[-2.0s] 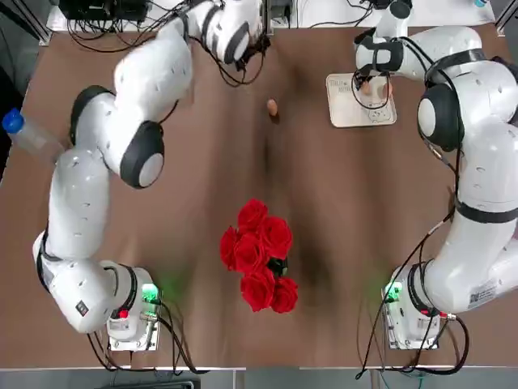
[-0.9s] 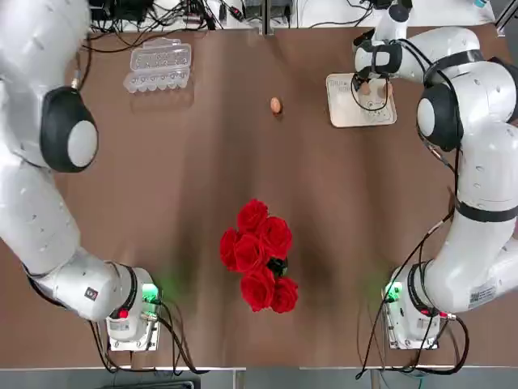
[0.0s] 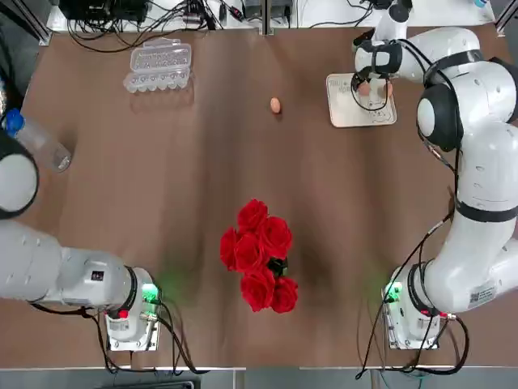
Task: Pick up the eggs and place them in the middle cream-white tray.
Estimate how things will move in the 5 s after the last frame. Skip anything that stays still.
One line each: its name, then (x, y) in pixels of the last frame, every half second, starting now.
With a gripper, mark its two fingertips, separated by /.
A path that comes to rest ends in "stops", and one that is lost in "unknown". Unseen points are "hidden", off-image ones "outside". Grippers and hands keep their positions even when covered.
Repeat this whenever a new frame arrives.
right gripper: (356, 90)/(370, 82) (354, 90)/(372, 80) (354, 90)/(372, 80) (347, 88)/(365, 79) (341, 86)/(358, 77) (323, 89)/(340, 80) (292, 92)/(309, 85) (274, 95)/(292, 89) (266, 105)/(285, 99) (268, 107)/(285, 101) (270, 106)/(285, 100)

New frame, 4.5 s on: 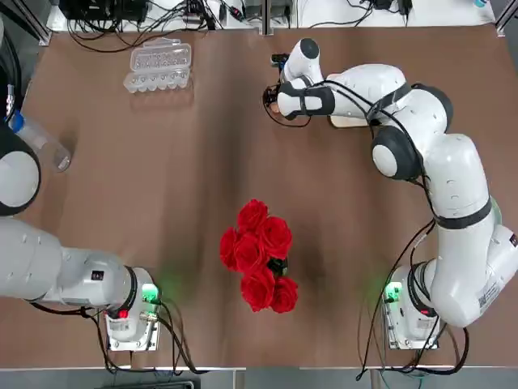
brown egg: (275, 105) (277, 105) (279, 105) (300, 92) (329, 86) (342, 93) (348, 91) stops
right gripper: (268, 107)/(285, 101) (270, 106)/(285, 100) (273, 105)/(286, 100) (294, 92)/(306, 85) (322, 88)/(334, 80) (335, 95)/(346, 88) (342, 92)/(353, 85) stops

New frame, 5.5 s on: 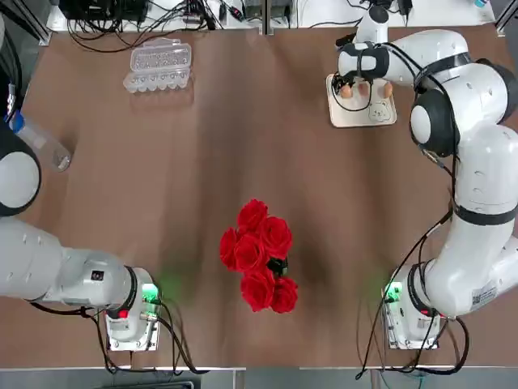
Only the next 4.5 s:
right gripper: (338, 93)/(352, 85) (335, 94)/(354, 85) (335, 94)/(354, 85) (338, 83)/(356, 75) (367, 41)/(386, 35) outside outside outside outside outside

